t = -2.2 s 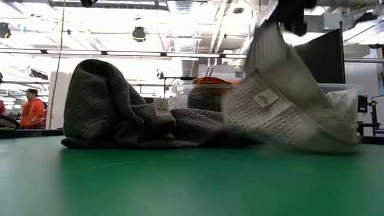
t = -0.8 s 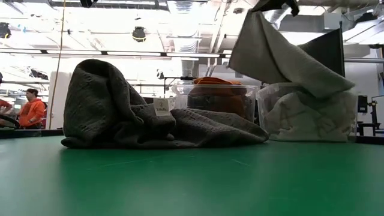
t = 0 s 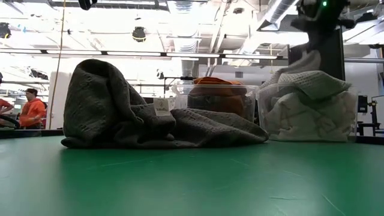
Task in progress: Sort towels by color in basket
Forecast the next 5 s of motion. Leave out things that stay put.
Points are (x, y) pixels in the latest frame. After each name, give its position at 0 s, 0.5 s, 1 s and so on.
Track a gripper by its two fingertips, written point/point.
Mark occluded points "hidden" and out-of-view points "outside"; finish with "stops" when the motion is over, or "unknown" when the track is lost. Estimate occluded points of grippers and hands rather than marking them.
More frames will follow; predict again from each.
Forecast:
white waffle towel: (306, 81) (303, 91) (300, 94) (300, 93) (299, 92) (298, 93) (298, 94) (299, 94) (300, 99) (300, 94) (299, 94)
robot's right gripper: (302, 57)/(302, 57) (286, 102)/(287, 102) (289, 124)/(290, 124) (290, 90)/(299, 92) (268, 86)/(278, 89) (267, 121)/(275, 122) (288, 92)/(296, 94) (306, 97)/(314, 98) (301, 118)/(309, 118) (288, 83)/(297, 85) (266, 115)/(273, 116)

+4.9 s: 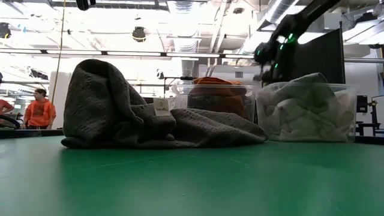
white waffle towel: (299, 94) (300, 93) (300, 93) (300, 93) (301, 93) (304, 93) (308, 93) (311, 93) stops
robot's right gripper: (267, 108)/(274, 110) (268, 111)/(274, 112) (295, 87)/(302, 89) (269, 81)/(277, 84) (269, 86)/(271, 87) (293, 100)/(293, 100) (296, 98)/(299, 100) (303, 92)/(314, 95) (295, 67)/(302, 71) (310, 72)/(307, 75) (321, 85)/(321, 86)

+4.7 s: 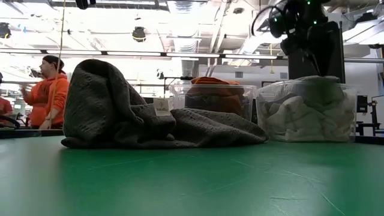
white waffle towel: (311, 92) (312, 94) (310, 97) (308, 101) (307, 101) (307, 99) stops
dark gray towel: (147, 116) (147, 116) (147, 116) (147, 116) (147, 116) (147, 116) (147, 116) (148, 117) (149, 118) (149, 114) (164, 79)
robot's right gripper: (317, 79)/(316, 81) (319, 86)/(319, 86) (310, 79)/(310, 79) (295, 104)/(295, 104) (299, 113)/(300, 114) (294, 80)/(302, 84) (238, 38)/(242, 49) (183, 57)/(189, 69) (147, 101)/(156, 106) (153, 125)/(154, 125) (165, 21)/(165, 22)

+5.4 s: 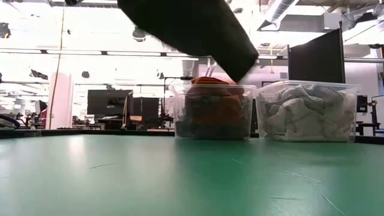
dark gray towel: (198, 25) (210, 53) (210, 74) (215, 84) (215, 82) (216, 81) (218, 83) (220, 86) (221, 87) (221, 86) (219, 83)
robot's left gripper: outside outside outside (125, 10)/outside (169, 43)/(177, 29) (179, 76)/(186, 70) (203, 75)/(207, 69) (202, 107)/(208, 102) (200, 92)/(206, 88) (194, 73)/(200, 66) (190, 47)/(196, 38)
robot's right gripper: outside outside (199, 54)/(199, 55) (208, 104)/(210, 105) (212, 65)/(220, 73) (221, 39)/(229, 50) (222, 28)/(231, 40) (244, 31)/(253, 41) (254, 67)/(258, 72) (255, 83)/(254, 84) (244, 71)/(244, 71)

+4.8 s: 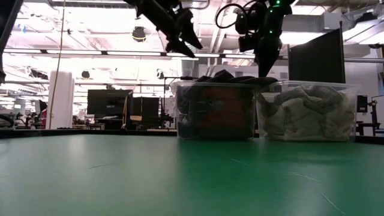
dark gray towel: (221, 86) (216, 82) (212, 88) (211, 94) (214, 89) (213, 92) (214, 89) stops
robot's left gripper: (192, 57)/(198, 49) (188, 40)/(194, 31) (181, 47)/(187, 37) (179, 48)/(185, 39) (180, 47)/(186, 38) (181, 47)/(186, 38) (182, 46)/(188, 37) (194, 44)/(200, 33) (218, 67)/(224, 55) (210, 104)/(220, 97) (205, 74)/(214, 66)
robot's right gripper: (255, 83)/(255, 84) (221, 46)/(221, 46) (200, 91)/(200, 91) (207, 108)/(207, 108) (214, 73)/(219, 78) (220, 107)/(225, 110) (221, 88)/(226, 92) (229, 61)/(234, 66) (251, 27)/(257, 32) (255, 10)/(261, 16) outside/(273, 4)

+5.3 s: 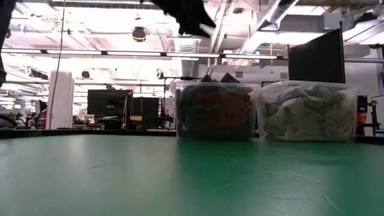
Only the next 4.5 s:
robot's left gripper: (207, 39)/(212, 30) (188, 28)/(192, 14) (152, 59)/(155, 42) (123, 48)/(122, 26) (117, 58)/(116, 38) (124, 61)/(119, 41) (114, 59)/(106, 44) (106, 58)/(97, 43) (103, 68)/(94, 51) (105, 69)/(99, 57)
robot's right gripper: (269, 2)/(274, 8) (266, 29)/(268, 39) (262, 43)/(263, 57) (275, 48)/(276, 62) (276, 53)/(278, 66) (291, 22)/(289, 34) (301, 31)/(299, 42) (292, 46)/(289, 57) (291, 48)/(289, 59) (291, 58)/(289, 67)

